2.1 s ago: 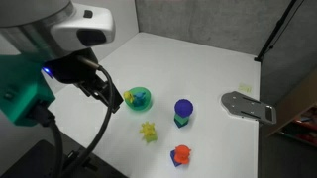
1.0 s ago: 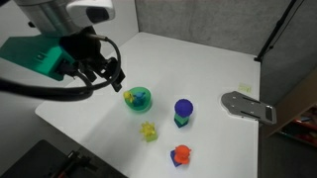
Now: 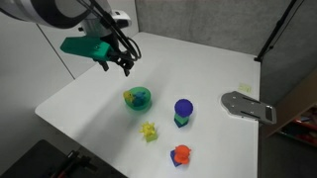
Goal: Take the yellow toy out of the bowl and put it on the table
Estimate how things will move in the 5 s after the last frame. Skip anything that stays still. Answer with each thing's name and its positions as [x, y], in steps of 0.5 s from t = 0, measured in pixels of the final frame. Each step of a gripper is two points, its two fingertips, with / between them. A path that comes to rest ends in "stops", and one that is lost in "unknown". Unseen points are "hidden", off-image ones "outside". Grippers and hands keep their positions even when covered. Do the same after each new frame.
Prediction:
yellow toy duck: [129, 97] [129, 97] [129, 97] [129, 97] [129, 97] [128, 97] [127, 94] [127, 88] [132, 79] [147, 79] [157, 88]
gripper: [127, 76]/[108, 71] [130, 81]/[113, 77] [132, 88]/[117, 84] [135, 93]/[120, 89] [134, 96]/[120, 92] [132, 96]/[124, 94] [129, 94]/[123, 92] [128, 88]/[121, 86] [132, 77]/[126, 75] [150, 78]/[144, 75] [160, 88]/[154, 84]

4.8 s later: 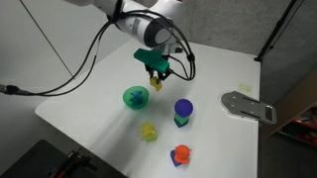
yellow toy duck: [156, 83] [160, 94] [159, 101] [157, 103] [156, 103] [154, 109] [148, 111] stops
gripper: [157, 83]/[151, 80] [162, 95]/[156, 91] [161, 102]/[156, 97] [158, 103]/[153, 99] [158, 103]/[153, 99] [160, 103]/[151, 97] [162, 100]/[150, 91] [162, 88]/[149, 80] [156, 87]/[143, 79] [151, 87]/[136, 80] [144, 80]/[127, 73]

